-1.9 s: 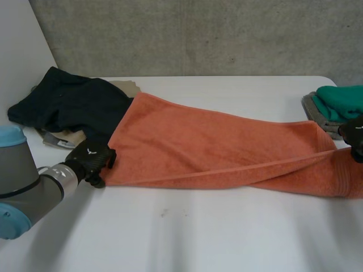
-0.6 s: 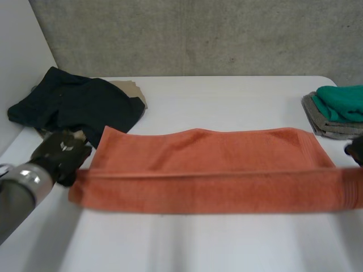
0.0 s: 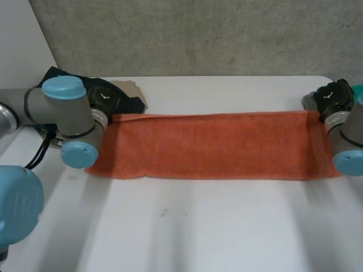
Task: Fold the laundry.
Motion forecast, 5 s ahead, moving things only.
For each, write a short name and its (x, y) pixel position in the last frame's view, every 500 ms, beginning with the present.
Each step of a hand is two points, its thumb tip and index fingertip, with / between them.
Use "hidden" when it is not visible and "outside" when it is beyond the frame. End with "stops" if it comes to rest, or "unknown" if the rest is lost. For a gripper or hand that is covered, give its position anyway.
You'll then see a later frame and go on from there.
orange towel: (214, 146) (217, 152) (238, 156) (257, 163) (221, 163) (210, 162) (203, 161) (199, 165) (198, 165) (196, 165) (193, 163)
left robot hand: (110, 121)/(117, 112) (115, 144)/(127, 101) (111, 156)/(120, 108) (105, 156)/(115, 104) (105, 159)/(116, 106) (113, 159)/(128, 105) (138, 147)/(153, 92) (176, 155)/(187, 104) (176, 167)/(187, 123) (181, 146)/(208, 94) (195, 156)/(231, 104)
right robot hand: (322, 119)/(316, 104) (327, 149)/(314, 114) (333, 176)/(321, 151) outside (212, 163)/(179, 122) (244, 177)/(225, 142) (221, 155)/(204, 119) (225, 163)/(212, 113) (225, 182)/(210, 138) (220, 191)/(201, 148) (211, 193)/(197, 162)

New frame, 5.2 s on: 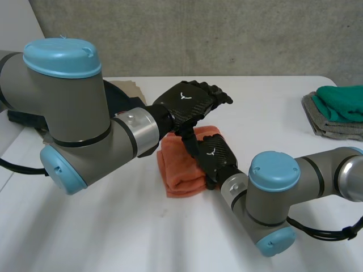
orange towel: (192, 161) (209, 122) (340, 42) (344, 60) (347, 78) (351, 95) stops
dark navy shorts: (78, 107) (78, 107) (78, 107) (78, 107) (78, 107) (78, 107) (111, 106) (170, 135) (205, 177) (203, 176) (201, 176)
left robot hand: (195, 154)/(231, 101) (193, 136)/(230, 81) (199, 114)/(236, 53) (155, 100)/(182, 43) (110, 87)/(128, 32) (66, 73)/(74, 22) (108, 72)/(117, 41) (172, 109)/(183, 89) (174, 148)/(206, 105) (201, 172)/(231, 132) (229, 196)/(256, 159)
right robot hand: (210, 186)/(197, 160) (223, 136)/(209, 110) (360, 57)/(358, 31) (331, 80)/(323, 46) (303, 104)/(287, 61) (275, 128)/(251, 76) (276, 154)/(252, 104) (281, 172)/(258, 123) (289, 165)/(270, 114) (295, 158)/(280, 104) (302, 150)/(289, 94)

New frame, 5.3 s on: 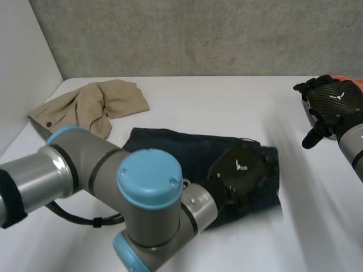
dark navy shorts: (200, 176) (208, 184) (208, 184) (208, 184) (201, 170) (192, 131) (192, 84) (193, 37) (192, 135) (193, 190) (194, 189)
left robot hand: (245, 211)/(271, 176) (208, 176)/(234, 132) (147, 197)/(161, 163) (135, 190)/(150, 162) (124, 151)/(135, 134) (107, 76)/(116, 59) (101, 46)/(111, 31) (95, 16)/(105, 3) (109, 192)/(122, 170) (104, 217)/(136, 162) (139, 162)/(150, 140)
right robot hand: (306, 146)/(295, 88) (294, 153)/(281, 98) (265, 178)/(246, 129) (267, 178)/(251, 148) (263, 161)/(246, 134) (272, 109)/(255, 82) (274, 73)/(261, 47) (277, 37)/(267, 11) (262, 162)/(243, 137) (284, 228)/(262, 203) (276, 220)/(255, 191)

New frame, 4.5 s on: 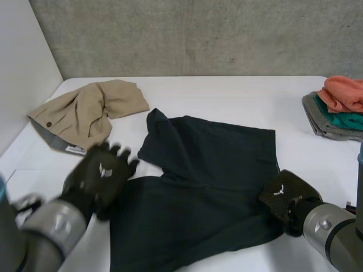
dark navy shorts: (193, 190) (194, 189) (193, 188) (192, 186) (193, 185) (195, 186) (196, 189) (202, 177) (210, 162) (216, 162) (222, 167)
left robot hand: (104, 217)/(136, 162) (139, 162)/(150, 140) (120, 158)/(128, 144) (112, 163)/(124, 132) (117, 220)/(130, 189) (120, 259)/(133, 236) (117, 266)/(130, 243) (134, 210)/(146, 182) (156, 139)/(166, 103) (152, 138)/(164, 93) (141, 155)/(158, 101)
right robot hand: (284, 228)/(262, 203) (276, 220)/(255, 191) (273, 216)/(252, 188) (271, 207)/(251, 179) (273, 202)/(255, 173) (279, 214)/(260, 185) (284, 233)/(263, 206) (276, 197)/(259, 168) (265, 148)/(254, 117) (257, 148)/(244, 120) (250, 161)/(233, 136)

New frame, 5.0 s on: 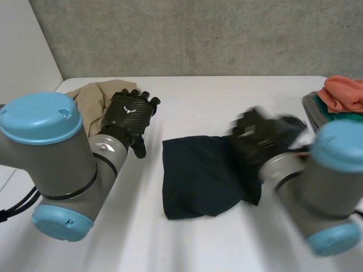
orange towel: (351, 95) hidden hidden hidden hidden hidden (351, 95) (351, 102) stops
dark navy shorts: (222, 167) (215, 171) (208, 174) (201, 177) (230, 130) (258, 83) (286, 35) (337, 79) (351, 80) (351, 80) (349, 83)
left robot hand: (141, 155)/(158, 101) (152, 161)/(168, 107) (163, 167)/(178, 114) (174, 173)/(188, 121) (183, 148)/(206, 89) (192, 124)/(224, 58) (201, 99)/(242, 26) (204, 113)/(245, 44) (206, 117)/(249, 50) (192, 83)/(219, 20) (117, 103)/(132, 59)
right robot hand: (250, 161)/(233, 136) (245, 164)/(226, 132) (241, 167)/(220, 127) (237, 170)/(214, 123) (260, 133)/(239, 90) (283, 96)/(264, 58) (306, 60)/(289, 26) outside outside outside (286, 159)/(259, 109)

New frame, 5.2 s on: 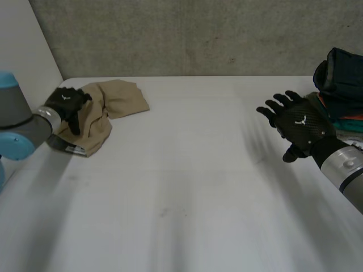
khaki shorts: (86, 114) (142, 142) (188, 165) (192, 165) (197, 155) (204, 150) (210, 155) (214, 155) (212, 146) (208, 131) (200, 107)
left robot hand: (77, 133)/(90, 99) (151, 150)/(167, 109) (192, 164)/(210, 115) (133, 174)/(152, 133) (170, 196)/(185, 170) (209, 197)/(225, 166) (153, 178)/(171, 147) (119, 163)/(138, 131) (120, 152)/(138, 117) (110, 129)/(126, 95) (85, 87)/(94, 61)
right robot hand: (286, 159)/(259, 109) (296, 166)/(273, 115) (292, 180)/(273, 127) (259, 198)/(244, 153) (247, 159)/(235, 133) (234, 133)/(221, 101) (256, 184)/(237, 132) (266, 203)/(245, 145) (260, 173)/(242, 129) (266, 136)/(249, 101) (287, 92)/(272, 56)

